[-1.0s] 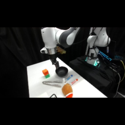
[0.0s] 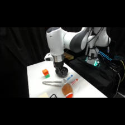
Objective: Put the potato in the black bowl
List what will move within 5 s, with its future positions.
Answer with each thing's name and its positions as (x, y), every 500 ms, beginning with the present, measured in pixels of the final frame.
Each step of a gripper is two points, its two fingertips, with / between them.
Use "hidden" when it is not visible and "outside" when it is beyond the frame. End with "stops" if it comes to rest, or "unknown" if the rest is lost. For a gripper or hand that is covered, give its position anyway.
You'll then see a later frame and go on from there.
brown and red plush potato: (68, 91) (68, 91) (67, 92) (67, 92) (66, 91) (66, 91) (61, 82) (57, 71) (58, 68) (60, 69) (61, 71)
black robot gripper: (64, 77)/(58, 72) (73, 87)/(65, 83) (76, 93)/(67, 88) (74, 93)/(66, 89) (73, 92)/(67, 89) (71, 91)/(67, 89) (67, 81)/(63, 79) (62, 71)/(59, 69) (61, 68)/(59, 66) (64, 69)/(60, 67) (65, 71)/(61, 68)

